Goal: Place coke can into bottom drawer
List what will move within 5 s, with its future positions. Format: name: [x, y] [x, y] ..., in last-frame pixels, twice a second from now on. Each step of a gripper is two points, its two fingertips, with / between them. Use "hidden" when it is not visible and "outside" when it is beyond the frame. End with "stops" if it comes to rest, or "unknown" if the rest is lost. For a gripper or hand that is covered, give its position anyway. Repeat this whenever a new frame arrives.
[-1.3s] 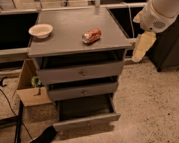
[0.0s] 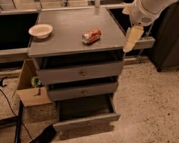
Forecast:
robot gripper with yellow fingers: [123, 12]/[126, 51] [116, 10]/[125, 48] [110, 8]/[125, 46] [103, 6]/[124, 43] [97, 5]/[121, 38] [93, 4]/[119, 34] [91, 4]/[116, 31] [89, 5]/[113, 31] [88, 9]/[112, 33] [87, 13]/[111, 35] [85, 16]/[108, 37]

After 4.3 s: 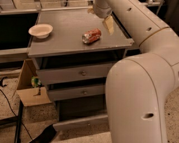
robot gripper with yellow fingers: [88, 12]/[111, 34] [86, 15]/[109, 36] [83, 17]/[107, 38] [79, 21]/[103, 41] [76, 25]/[100, 44] [75, 26]/[99, 43] [75, 24]/[99, 41] [78, 22]/[101, 39] [80, 22]/[102, 40] [82, 24]/[101, 41] [84, 27]/[101, 42]

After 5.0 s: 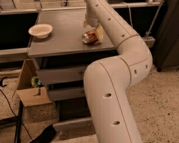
red coke can: [92, 36] [91, 36] [91, 36] [91, 36] [90, 36] [90, 37] [91, 41] [93, 44] [94, 48] [93, 56] [93, 64]
robot gripper with yellow fingers: [84, 27]/[101, 42] [85, 28]/[99, 41] [86, 29]/[97, 40] [87, 30]/[96, 39] [87, 30]/[96, 40] [87, 30]/[96, 42] [90, 34]/[98, 47] [91, 36]/[98, 51] [93, 39]/[99, 54] [93, 48]/[98, 63] [93, 56]/[98, 72]

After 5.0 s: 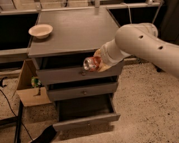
red coke can: [93, 64] [92, 68] [93, 72] [93, 76] [93, 79] [96, 84] [99, 87] [100, 91] [100, 95] [101, 96] [101, 97]
robot gripper with yellow fingers: [93, 56]/[98, 72] [93, 61]/[97, 76] [94, 65]/[97, 79] [94, 69]/[97, 83] [95, 72]/[97, 86] [98, 77]/[100, 90] [101, 81]/[103, 94] [101, 85]/[103, 97] [101, 89]/[103, 101] [102, 91]/[104, 102] [103, 93]/[104, 103]

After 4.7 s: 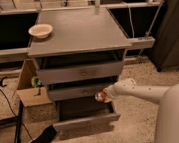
red coke can: [101, 97] [101, 98] [101, 101] [100, 103] [98, 104] [97, 104] [96, 105] [96, 106] [96, 106] stops
robot gripper with yellow fingers: [102, 92]/[104, 103] [103, 93]/[104, 104] [102, 96]/[103, 106] [101, 98]/[102, 108] [100, 99]/[101, 109] [97, 100]/[99, 109] [96, 100]/[98, 110] [96, 101]/[98, 110] [97, 101]/[99, 111] stops

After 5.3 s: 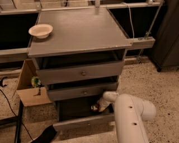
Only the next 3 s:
robot gripper with yellow fingers: [97, 103]/[100, 112] [98, 103]/[100, 112] [98, 103]/[100, 112] [98, 103]/[100, 112] [98, 103]/[100, 112] [98, 101]/[101, 112] [98, 97]/[102, 114]

